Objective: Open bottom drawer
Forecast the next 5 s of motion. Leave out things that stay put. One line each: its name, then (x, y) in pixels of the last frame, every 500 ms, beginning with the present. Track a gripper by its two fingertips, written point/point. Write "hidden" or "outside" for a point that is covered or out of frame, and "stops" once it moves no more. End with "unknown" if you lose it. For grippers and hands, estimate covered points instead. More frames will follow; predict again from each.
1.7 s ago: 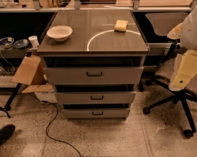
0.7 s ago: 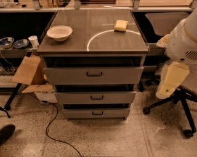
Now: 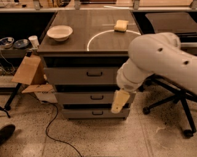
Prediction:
white robot gripper with yellow fingers: (115, 112)/(119, 75) (89, 118)/(96, 87) (76, 121)/(83, 94) (70, 122)/(79, 96) (70, 123)/(78, 97) (79, 123)/(85, 99) (87, 124)/(92, 101) (93, 125)/(98, 104) (95, 127)/(100, 106) (98, 130)/(103, 108) (99, 130)/(106, 109)

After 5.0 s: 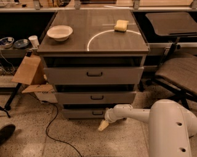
white robot gripper with yellow fingers: (99, 130)/(106, 109) (100, 130)/(108, 109) (100, 130)/(109, 110) (99, 127)/(108, 108) (97, 124)/(106, 106) (96, 122)/(105, 105) (94, 121)/(102, 105) (93, 122)/(102, 105) (94, 124)/(102, 107) (94, 124)/(103, 107) (96, 126)/(104, 109)

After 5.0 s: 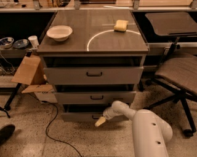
grey bottom drawer with black handle: (96, 114) (96, 114) (96, 115) (96, 116) (96, 116) (96, 117) (96, 117) (96, 117) (96, 118) (96, 119) (96, 121)
white robot gripper with yellow fingers: (96, 126)/(104, 109) (97, 127)/(104, 110) (97, 129)/(105, 112) (98, 130)/(105, 113) (99, 132)/(106, 114) (100, 132)/(107, 115) (100, 133)/(107, 116) (100, 134)/(107, 116) (101, 135)/(108, 118) (102, 137)/(109, 119) (103, 139)/(111, 122)

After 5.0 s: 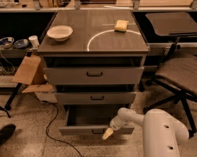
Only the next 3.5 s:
grey bottom drawer with black handle: (96, 121) (96, 123) (96, 125) (96, 126) (96, 127) (96, 128) stops
white robot gripper with yellow fingers: (103, 139)/(111, 122) (108, 141)/(115, 125) (112, 144)/(121, 128) (113, 147)/(122, 130) (114, 151)/(124, 133) (117, 154)/(127, 136) (121, 156)/(130, 140) (124, 156)/(133, 141)

